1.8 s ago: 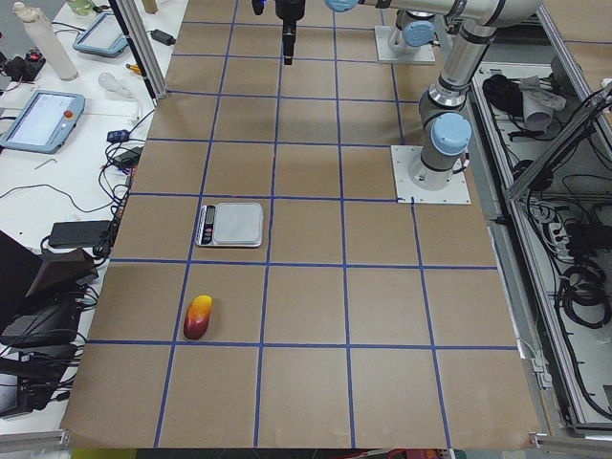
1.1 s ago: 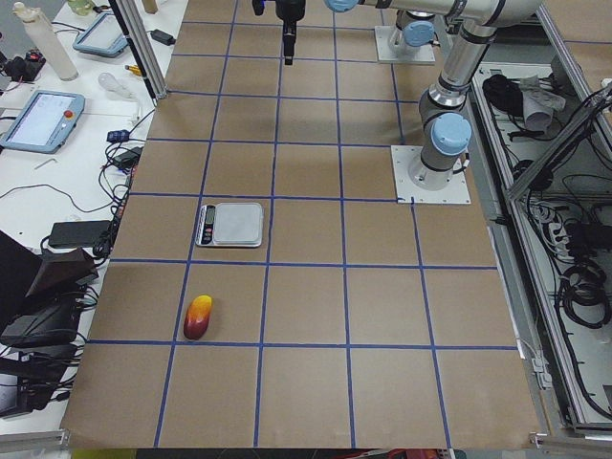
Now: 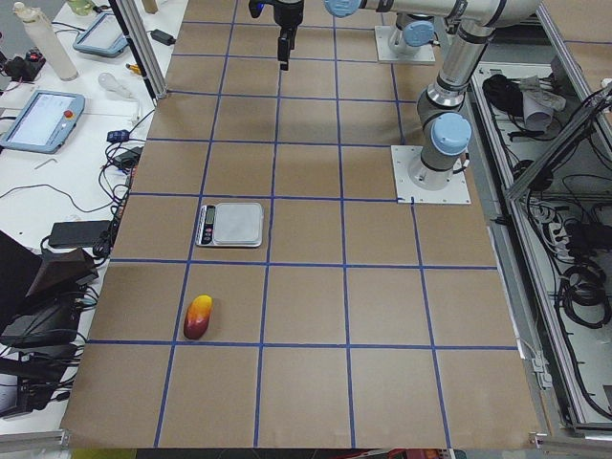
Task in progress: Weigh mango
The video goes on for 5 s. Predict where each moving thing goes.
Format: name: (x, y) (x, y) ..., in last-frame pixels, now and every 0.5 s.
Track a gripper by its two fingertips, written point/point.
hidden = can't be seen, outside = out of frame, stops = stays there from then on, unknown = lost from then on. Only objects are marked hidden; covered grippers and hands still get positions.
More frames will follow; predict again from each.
robot's left gripper: (283, 73)/(290, 54) (260, 118)/(275, 99) (234, 171)/(258, 154) (215, 220)/(245, 208) (199, 261)/(231, 251) (187, 296)/(221, 289) (188, 311)/(222, 305) (181, 317)/(214, 314) (184, 317)/(215, 315) (187, 318)/(217, 317) (188, 320)/(218, 319)

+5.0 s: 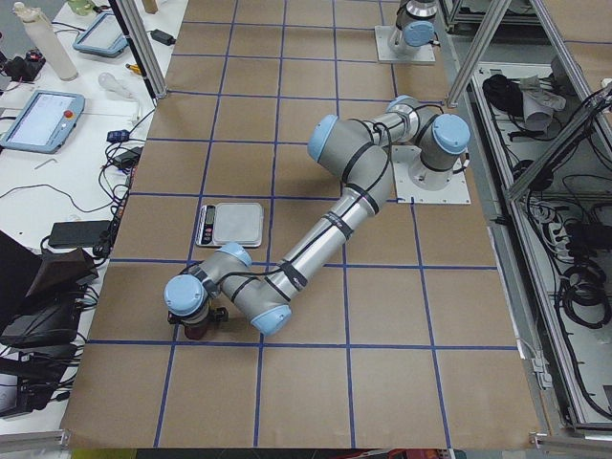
red and yellow mango: (198, 317) (201, 317) (201, 308) (199, 293) (214, 255) (226, 225) (229, 223) stops
robot's left gripper: (188, 320)/(218, 319) (192, 321)/(215, 320) (193, 319)/(213, 319) (193, 292)/(214, 293) (210, 253)/(230, 254) (221, 229)/(240, 230) (222, 228)/(241, 229) (226, 228)/(244, 229) (227, 228)/(245, 229) (226, 227)/(247, 227) (219, 220)/(247, 220)

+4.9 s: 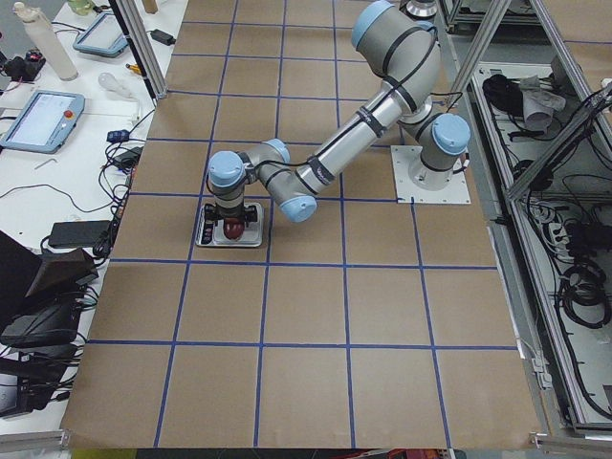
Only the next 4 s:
robot's left gripper: (219, 223)/(247, 224) (222, 205)/(252, 205) (245, 172)/(277, 168) (273, 146)/(303, 135) (283, 115)/(307, 98) (290, 83)/(304, 64) (293, 68)/(299, 49) (289, 65)/(291, 47) (288, 65)/(291, 46)

